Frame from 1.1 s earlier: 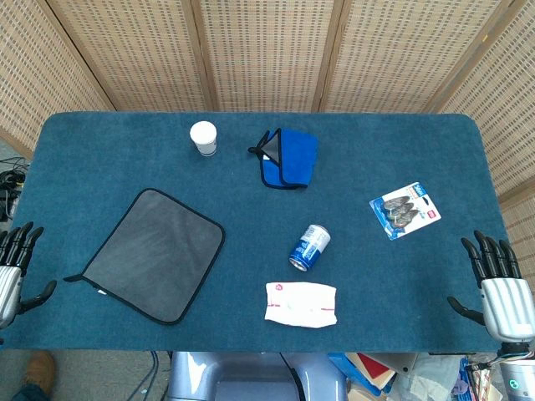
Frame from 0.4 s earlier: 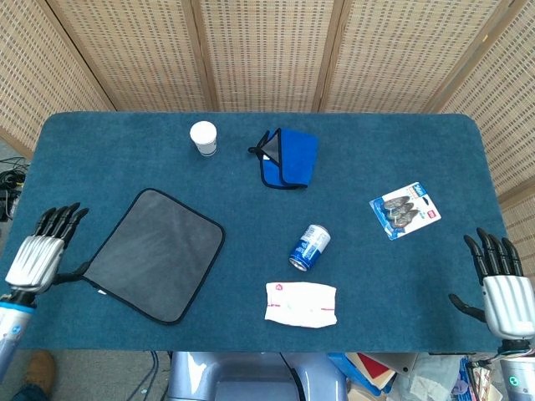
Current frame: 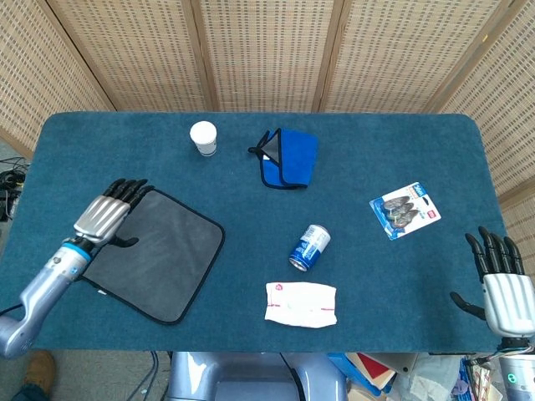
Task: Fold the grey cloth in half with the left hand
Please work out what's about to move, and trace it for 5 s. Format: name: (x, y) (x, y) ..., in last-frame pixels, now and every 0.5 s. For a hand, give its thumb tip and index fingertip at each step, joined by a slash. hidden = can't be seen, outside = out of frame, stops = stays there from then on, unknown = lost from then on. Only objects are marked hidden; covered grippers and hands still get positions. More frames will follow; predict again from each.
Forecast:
grey cloth with green underside: (155, 256) (155, 256) (155, 256) (155, 256) (155, 256) (155, 256) (155, 256) (154, 256) (152, 258) (147, 266) (145, 271)
left robot hand: (137, 240)/(153, 187) (167, 225)/(184, 186) (176, 228)/(189, 198) (180, 224)/(189, 201) (180, 221)/(188, 202) (181, 221)/(187, 206) (177, 221)/(179, 212) (175, 221)/(177, 214) (168, 227)/(171, 221) (153, 248)/(155, 242) (139, 269)/(140, 263)

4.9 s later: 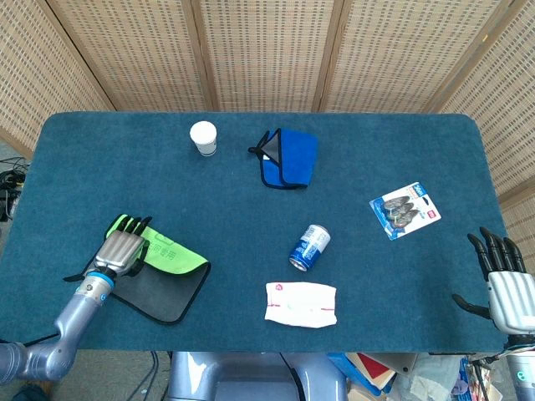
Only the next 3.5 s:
left robot hand: (140, 266)/(142, 260) (131, 284)/(134, 278) (127, 295)/(130, 289) (126, 301)/(130, 295) (126, 300)/(129, 294) (130, 294)/(138, 282) (115, 292)/(131, 252) (75, 267)/(67, 215)

